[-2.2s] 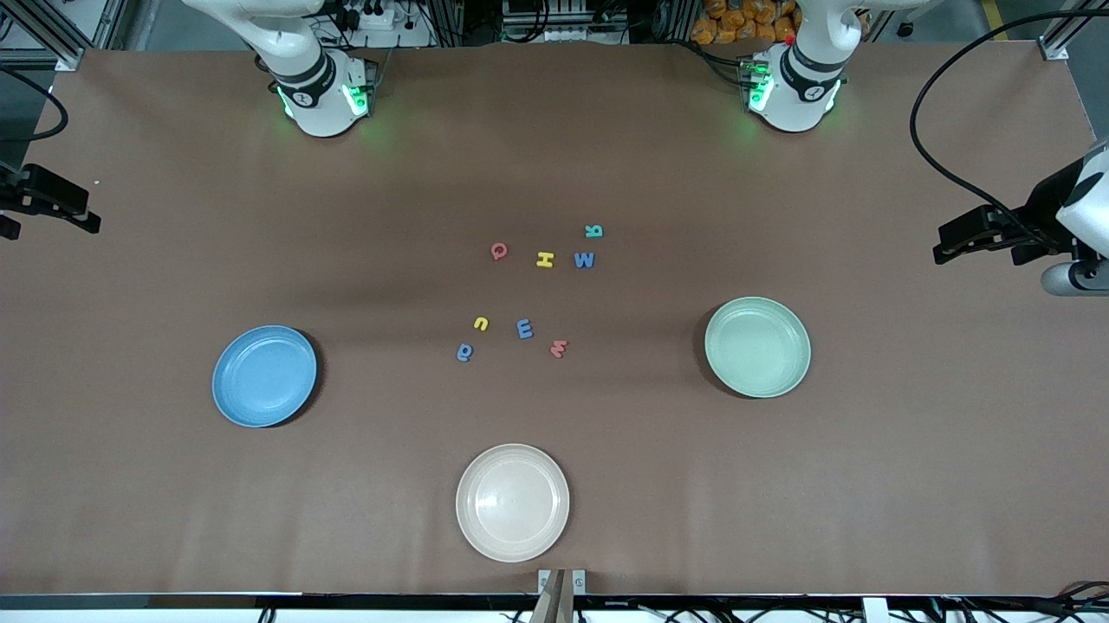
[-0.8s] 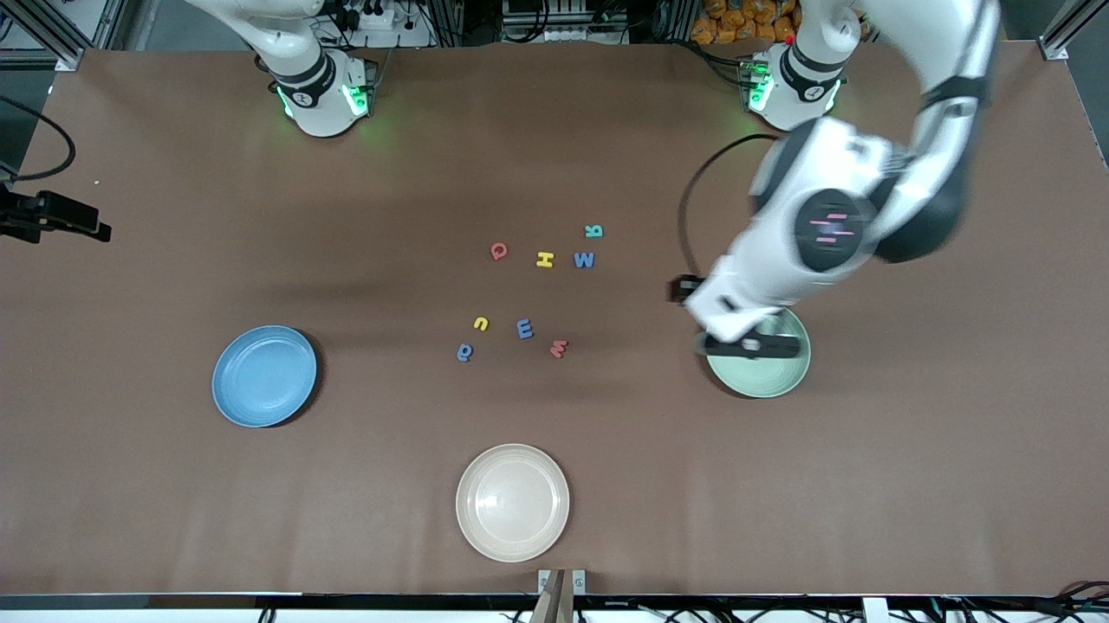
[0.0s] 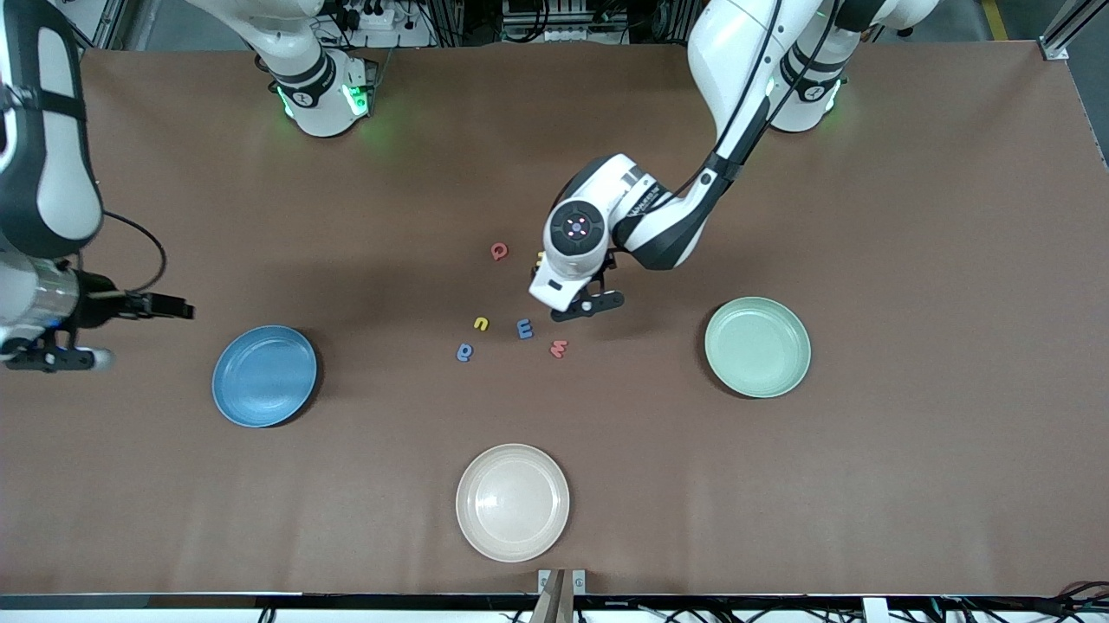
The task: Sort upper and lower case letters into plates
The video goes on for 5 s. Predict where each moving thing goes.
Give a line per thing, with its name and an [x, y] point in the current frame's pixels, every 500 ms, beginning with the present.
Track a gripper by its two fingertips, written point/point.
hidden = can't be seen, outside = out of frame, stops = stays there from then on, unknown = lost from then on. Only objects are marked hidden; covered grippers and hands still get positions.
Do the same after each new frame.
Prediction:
robot's left gripper: [550, 282]/[594, 270] [572, 253]/[612, 240] [567, 240]/[607, 230] [573, 234]/[610, 227] [580, 234]/[605, 229] [583, 234]/[599, 231] [610, 240]/[628, 239] [729, 286]/[748, 289] [728, 315]/[760, 321] [665, 307]/[710, 306] [598, 287]/[643, 279]
robot's right gripper: [141, 313]/[191, 312] [200, 330]/[245, 327] [272, 343]/[317, 343] [357, 342]/[400, 352] [409, 321]/[449, 337] [433, 314]/[470, 333] [447, 305]/[486, 322] [457, 311]/[496, 329] stops

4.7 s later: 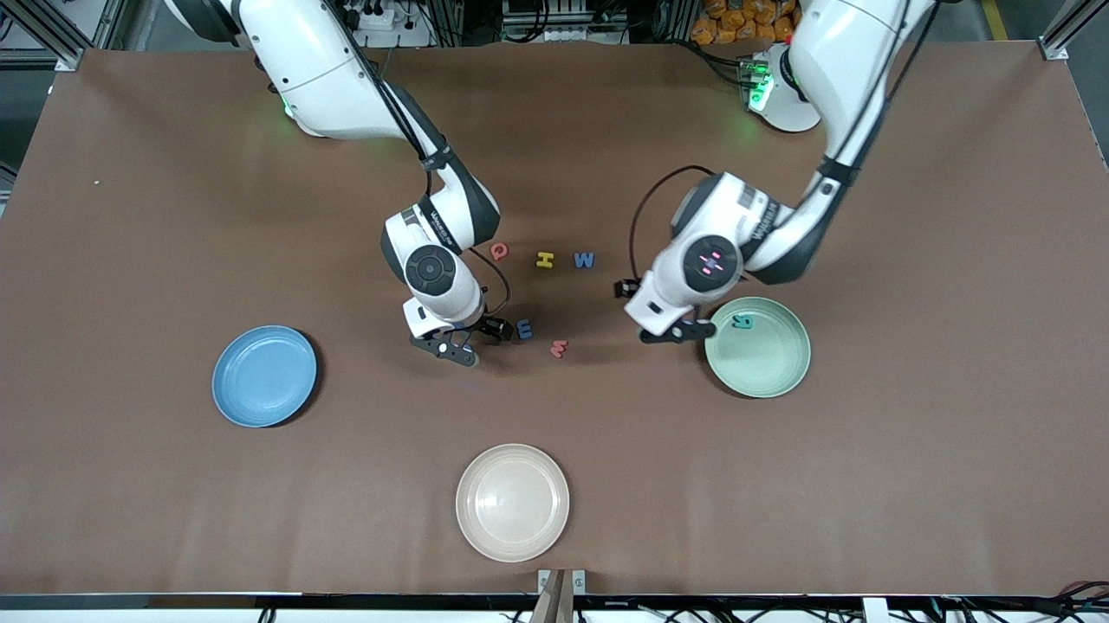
robot's left gripper: [626, 293]/[672, 288] [570, 276]/[614, 270] [552, 281]/[595, 280] [566, 270]/[608, 269] [561, 259]/[602, 256] [564, 257]/[593, 254] [569, 257]/[587, 255] [582, 261]/[602, 260] [670, 284]/[691, 287] [753, 313]/[773, 319] [739, 308]/[778, 323]
robot's right gripper: [459, 319]/[499, 334] [459, 318]/[498, 333] [474, 321]/[485, 325] [459, 328]/[471, 332] [353, 348]/[365, 351] [249, 367]/[263, 367] [233, 383]/[271, 379] [285, 377]/[332, 378] [394, 365]/[440, 374] [470, 356]/[512, 375] [529, 341]/[568, 359]

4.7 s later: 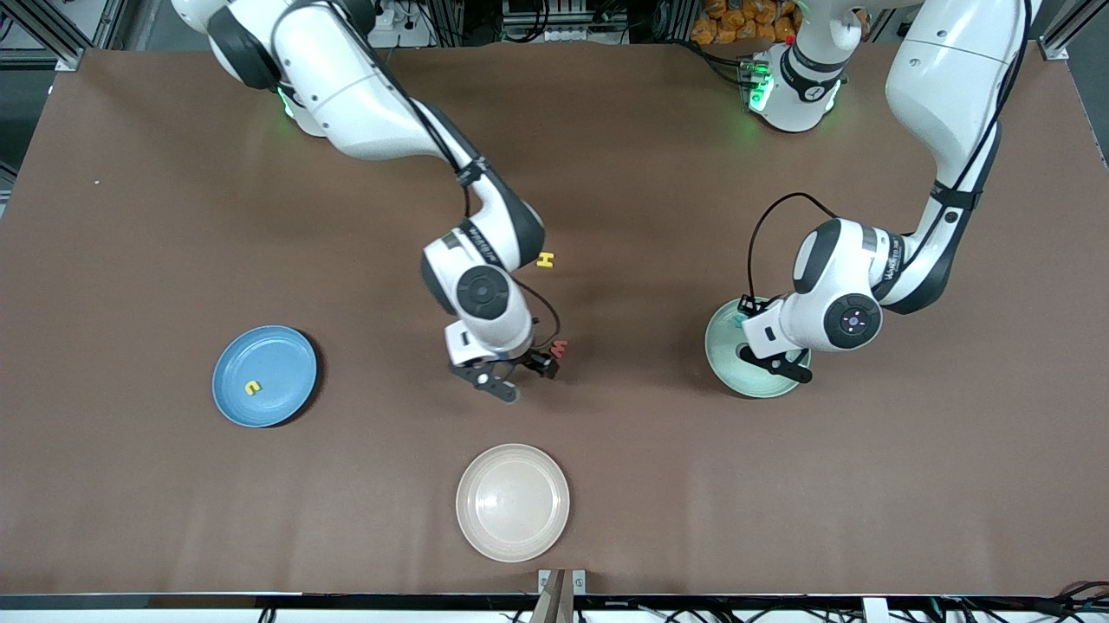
red lowercase w: [558, 348] [558, 348] [558, 348] [558, 348] [558, 348] [558, 348] hidden hidden hidden [275, 381] hidden
robot's left gripper: [749, 312]/[771, 320] [736, 307]/[779, 324] [703, 308]/[748, 321] [674, 310]/[720, 316] [661, 308]/[708, 311] [637, 308]/[683, 307] [596, 306]/[640, 297] [539, 284]/[580, 269] [536, 278]/[568, 250] [550, 290]/[567, 253] [543, 287]/[556, 248]
robot's right gripper: [502, 350]/[542, 370] [536, 334]/[576, 352] [538, 332]/[577, 351] [539, 333]/[578, 351] [554, 341]/[568, 348] [548, 349]/[559, 355] [455, 371]/[468, 376] [338, 358]/[352, 360] [258, 365]/[273, 365] [255, 368]/[296, 367] [281, 368]/[330, 367]

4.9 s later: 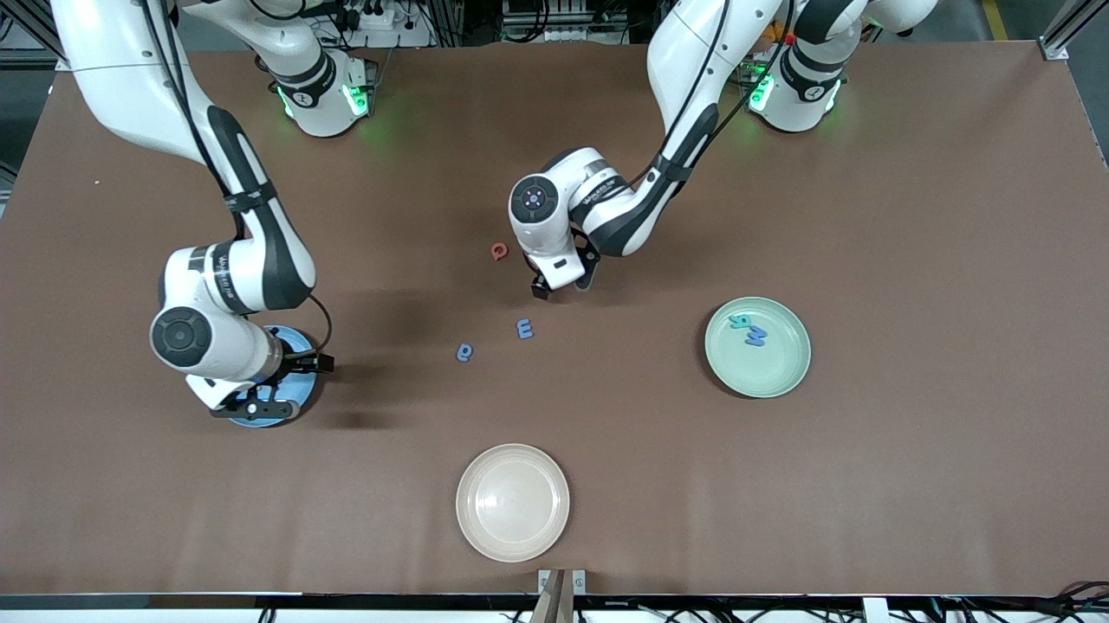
robot's left gripper: [547, 289]/[560, 250] [530, 288]/[543, 250] [531, 289]/[543, 251] [533, 289]/[546, 252] [535, 284]/[543, 259] [542, 287]/[547, 272] [602, 344]/[610, 328] [698, 359]/[713, 346] [744, 353]/[763, 343] [723, 356]/[766, 335] [643, 346]/[681, 320]
robot's right gripper: [276, 367]/[324, 368] [288, 369]/[337, 368] [288, 369]/[336, 368] [288, 369]/[337, 368] [293, 371]/[342, 369] [321, 372]/[370, 371] [423, 355]/[470, 351] [486, 337]/[529, 327] [505, 335]/[547, 323] [518, 335]/[533, 331] [488, 347]/[501, 345]

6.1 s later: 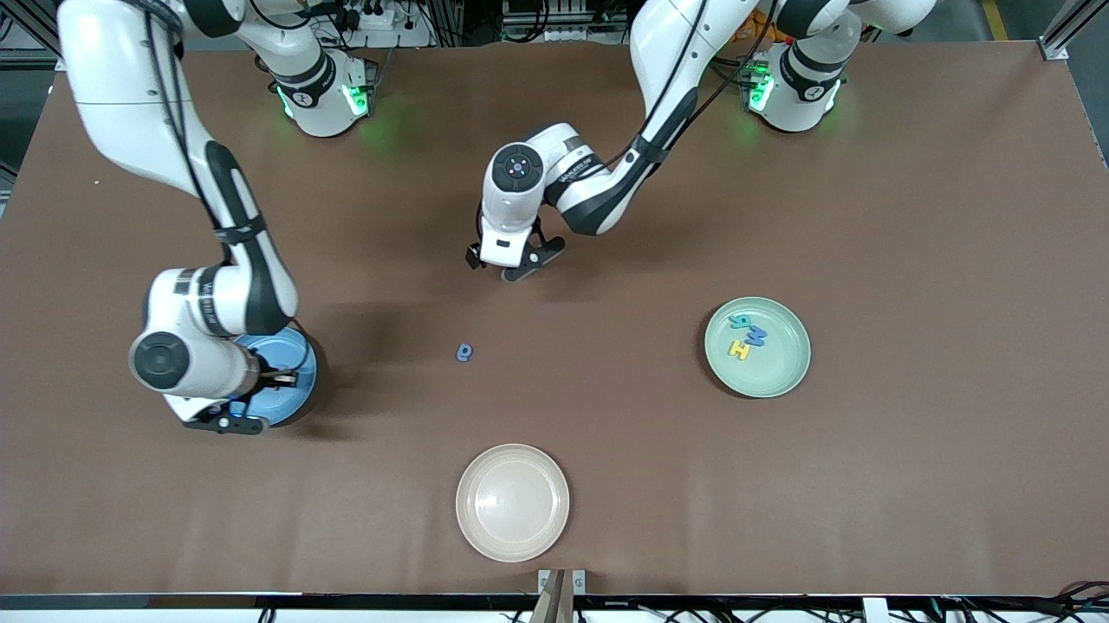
robot's left gripper: [483, 264]/[518, 241] [484, 268]/[520, 250] [482, 266]/[518, 249] [486, 266]/[513, 249] [485, 264]/[509, 247] [486, 259]/[500, 247] [488, 260]/[500, 251] [561, 315]/[575, 306] [683, 345]/[700, 338] [763, 339]/[781, 337] [779, 339]/[798, 338]
robot's right gripper: [271, 378]/[285, 380] [251, 375]/[288, 378] [280, 375]/[324, 382] [288, 376]/[332, 385] [306, 376]/[349, 389] [317, 377]/[359, 393] [320, 377]/[362, 393] [340, 373]/[381, 391] [436, 357]/[476, 376] [450, 355]/[491, 369] [447, 351]/[488, 364]

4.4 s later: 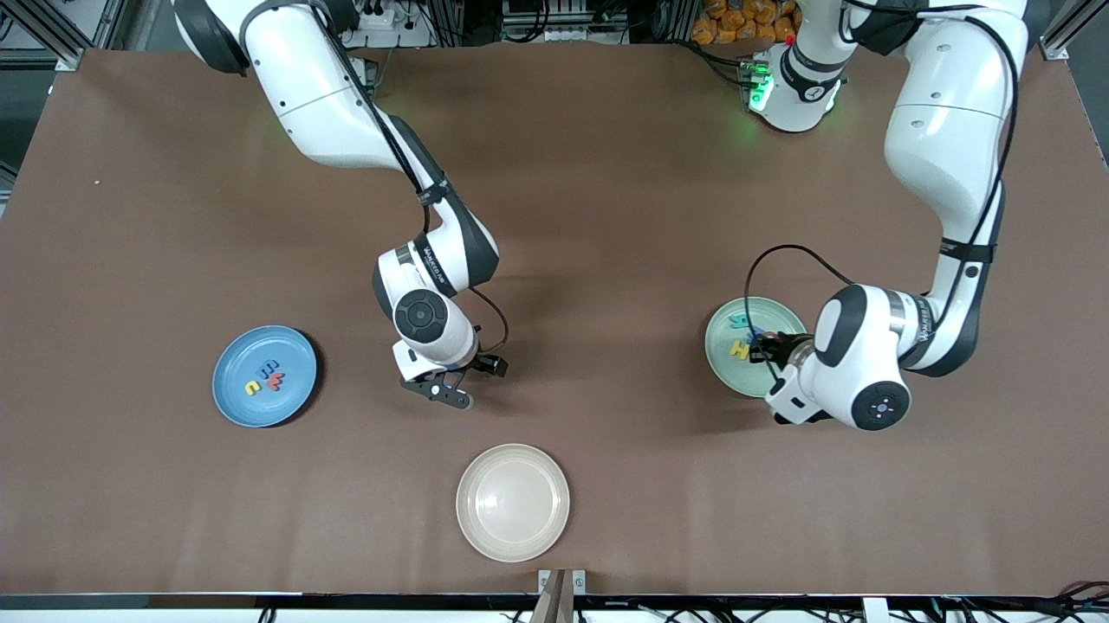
robot's left gripper: [760, 340]/[778, 337] [777, 339]/[795, 339] [771, 342]/[814, 341] [815, 348]/[874, 345] [886, 278]/[960, 274] [869, 251]/[941, 249] [940, 243]/[1010, 238] [955, 238]/[1026, 234] stops
robot's right gripper: [451, 354]/[492, 369] [447, 353]/[488, 366] [444, 344]/[484, 357] [460, 349]/[474, 354] [440, 362]/[452, 366] [309, 392]/[322, 395] [273, 395]/[291, 398] [232, 360]/[283, 359] [170, 304]/[232, 301] [99, 250]/[170, 244] [91, 246]/[162, 240]

